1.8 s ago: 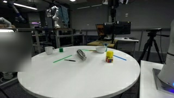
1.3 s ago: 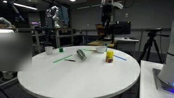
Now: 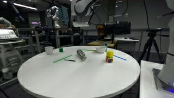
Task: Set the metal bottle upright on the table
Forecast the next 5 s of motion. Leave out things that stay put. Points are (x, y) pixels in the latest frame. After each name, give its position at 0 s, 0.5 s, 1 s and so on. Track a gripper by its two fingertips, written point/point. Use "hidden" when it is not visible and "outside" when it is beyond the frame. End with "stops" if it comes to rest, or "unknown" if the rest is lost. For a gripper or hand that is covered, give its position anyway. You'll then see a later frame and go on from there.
gripper: (80, 39)/(72, 40) (86, 41)/(78, 42) (88, 47)/(79, 48) (90, 52)/(82, 54) (90, 53)/(82, 55) (88, 53)/(79, 54) (88, 55)/(80, 56) (87, 56)/(79, 57) (87, 57)/(79, 58) (87, 57)/(80, 58) (86, 58)/(82, 59)

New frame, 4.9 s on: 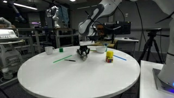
stainless steel bottle: (83, 55) (83, 55) (82, 54) (81, 51) (80, 49) (80, 47) (81, 47) stops
gripper: (86, 58)/(82, 59) (86, 58)/(82, 59) (86, 57)/(82, 57) (85, 51)/(81, 51) (84, 46)/(81, 46) (83, 42)/(79, 42) (82, 37)/(79, 38) (82, 36)/(78, 37) (82, 36)/(78, 36) (83, 32)/(77, 34) (83, 23)/(76, 24)

